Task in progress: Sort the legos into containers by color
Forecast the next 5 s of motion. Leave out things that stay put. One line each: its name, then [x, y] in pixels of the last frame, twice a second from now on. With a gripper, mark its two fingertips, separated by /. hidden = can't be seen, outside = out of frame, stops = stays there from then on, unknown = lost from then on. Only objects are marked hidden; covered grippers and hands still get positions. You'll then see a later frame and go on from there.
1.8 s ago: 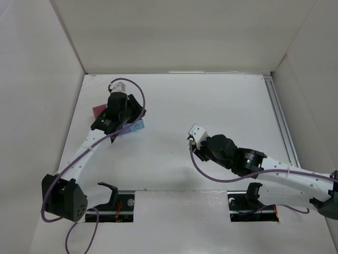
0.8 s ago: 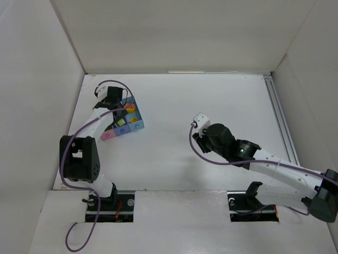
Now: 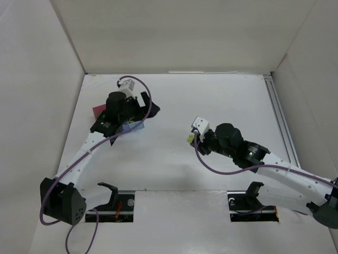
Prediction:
lime green lego brick: [190, 139] [187, 139] [187, 135] [187, 134] [185, 133] [187, 134] [189, 137] [183, 132] [181, 130] [179, 130] [178, 130]
orange-yellow lego brick: hidden hidden [192, 134] [190, 134] [189, 134] [188, 133] [189, 135] [186, 132] [184, 131] stops
robot's left gripper: [143, 111]/[159, 108] [174, 126]/[186, 130] [180, 129]/[188, 135] [183, 132]/[187, 135] [184, 132]/[186, 134] [168, 121]/[170, 122] [163, 118]/[172, 121] [176, 127]/[183, 131] [178, 129]/[181, 130] [177, 128]/[180, 129] [176, 126]/[179, 128]
robot's right gripper: [190, 143]/[194, 137] [186, 144]/[188, 137] [186, 139]/[189, 132] [182, 139]/[185, 132] [182, 138]/[186, 131] [186, 140]/[190, 134] [189, 142]/[192, 136] [179, 136]/[183, 129] [176, 135]/[179, 129] stops

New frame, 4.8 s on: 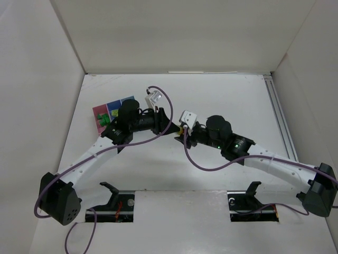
lime green lego brick: [178, 130] [177, 129] [168, 123] [140, 118] [119, 124] [123, 122] stops
orange-yellow lego brick: [182, 130] [181, 131] [185, 136] [192, 139] [193, 138] [194, 137] [186, 132] [162, 120] [130, 109] [127, 108] [128, 111]
robot's left gripper: [176, 127]/[179, 128] [176, 127]/[179, 128] [165, 117]/[168, 118] [128, 108]/[133, 105] [116, 118]/[121, 115] [112, 121]/[124, 112] [109, 114]/[124, 102] [112, 123]/[127, 109] [108, 128]/[123, 113] stops
robot's right gripper: [174, 137]/[178, 127] [176, 135]/[180, 128] [185, 144]/[188, 137] [189, 142]/[193, 136] [191, 140]/[196, 134] [192, 140]/[196, 134] [190, 138]/[195, 132] [157, 124]/[160, 118] [131, 115]/[133, 110] [128, 116]/[134, 105] [145, 112]/[155, 97]

